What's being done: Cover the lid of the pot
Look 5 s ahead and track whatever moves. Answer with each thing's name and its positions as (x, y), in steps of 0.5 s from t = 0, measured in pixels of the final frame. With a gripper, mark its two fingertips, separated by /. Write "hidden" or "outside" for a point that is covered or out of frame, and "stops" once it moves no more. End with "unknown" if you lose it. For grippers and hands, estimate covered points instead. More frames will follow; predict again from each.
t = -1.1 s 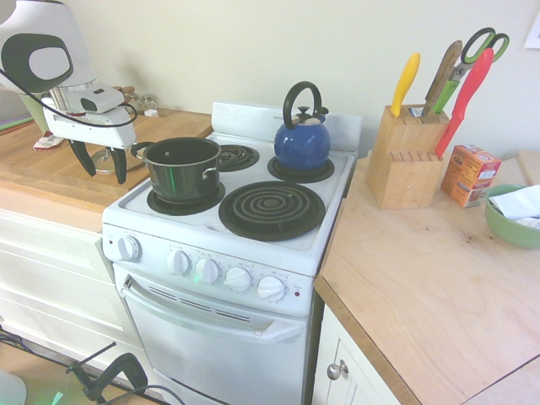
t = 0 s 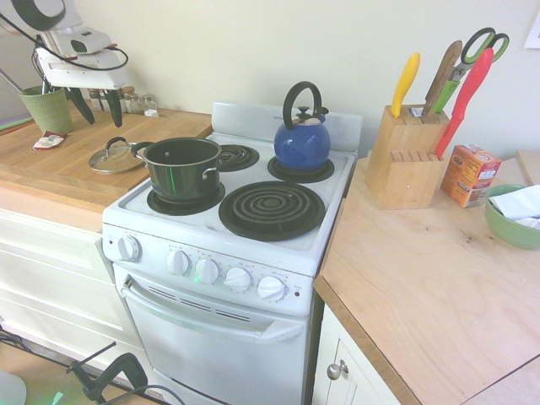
glass pot lid: (117, 157) (117, 157) (117, 157) (117, 157) (117, 157) (119, 152) (125, 138) (136, 105) (150, 101) (167, 120) (175, 135)
gripper: (119, 124)/(94, 121) (121, 137)/(102, 132) (132, 150)/(114, 145) (133, 147)/(116, 142) (126, 148)/(117, 145) (125, 146)/(123, 145) (122, 126)/(122, 126) (137, 85)/(137, 85) (151, 85)/(151, 85) (171, 106)/(171, 106) (177, 120)/(177, 120)

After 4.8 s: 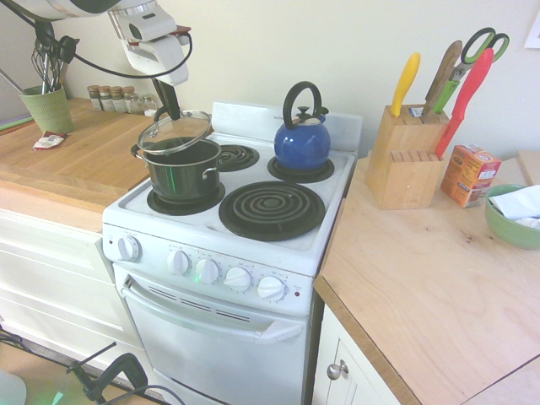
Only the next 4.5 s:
glass pot lid: (175, 132) (175, 141) (175, 137) (177, 134) (180, 138) (184, 141) (184, 137) (179, 136) (175, 146) (179, 149)
gripper: (176, 116)/(176, 116) (179, 125)/(179, 125) (175, 132)/(175, 132) (180, 114)/(180, 114) (188, 124)/(188, 124) (188, 130)/(188, 130) (188, 120)/(188, 120) (182, 122)/(182, 122) (178, 130)/(178, 130) (184, 137)/(184, 137)

